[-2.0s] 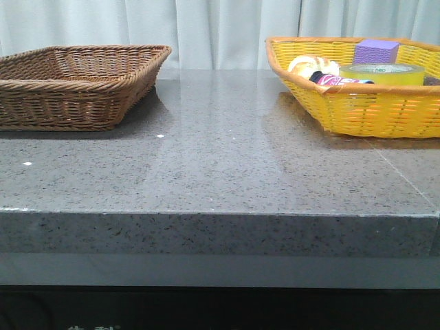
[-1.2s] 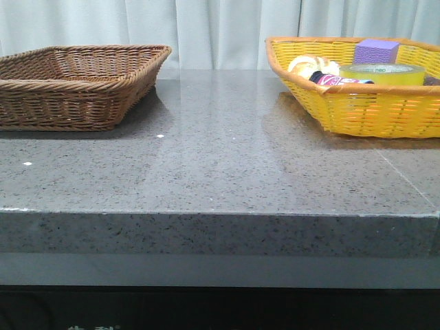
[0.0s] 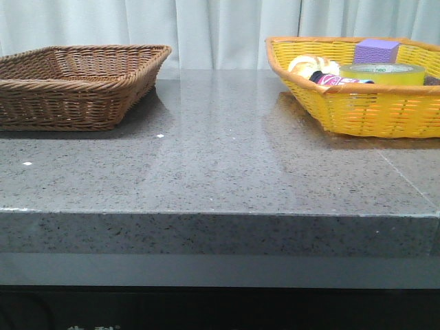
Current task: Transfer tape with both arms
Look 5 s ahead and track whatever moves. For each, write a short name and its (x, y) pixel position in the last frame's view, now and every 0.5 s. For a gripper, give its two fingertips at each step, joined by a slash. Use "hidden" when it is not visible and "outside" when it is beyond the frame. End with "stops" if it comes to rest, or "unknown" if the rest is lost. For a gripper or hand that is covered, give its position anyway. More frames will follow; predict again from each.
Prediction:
yellow tape roll: (382, 82) (382, 82) (382, 82) (382, 82) (382, 82) (382, 82) (382, 81) (393, 21) hidden hidden (208, 117)
robot's right gripper: outside outside outside outside (415, 27)/outside (389, 66)/(425, 71) (398, 83)/(414, 85) (418, 17)/(434, 19) outside (224, 56)/(239, 56) (222, 101)/(241, 97)

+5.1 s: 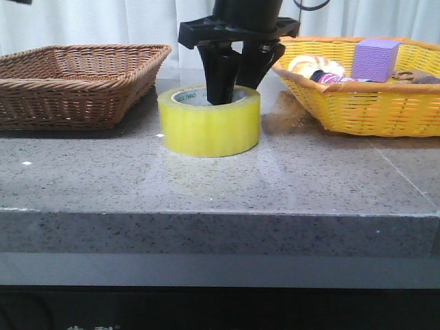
yellow tape roll: (209, 121) (207, 122) (207, 122) (207, 122) (207, 122) (207, 122) (207, 122) (207, 118) (209, 105) (164, 60) (91, 22)
robot's left gripper: outside outside outside outside outside outside/(162, 1) (205, 70)/(216, 82) (220, 126)/(232, 140) (219, 120)/(225, 126) (213, 35)/(222, 39) (118, 18)/(129, 22)
robot's right gripper: (219, 99)/(244, 94) outside outside outside outside stops

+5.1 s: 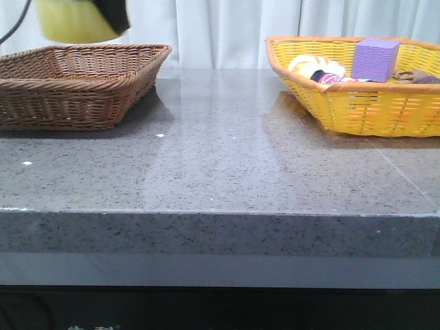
yellow tape roll: (80, 16) (54, 60) (69, 78) stops
robot's left gripper: (104, 21)/(115, 25) (76, 65)/(87, 68) (83, 73)/(105, 78) outside outside outside outside stops

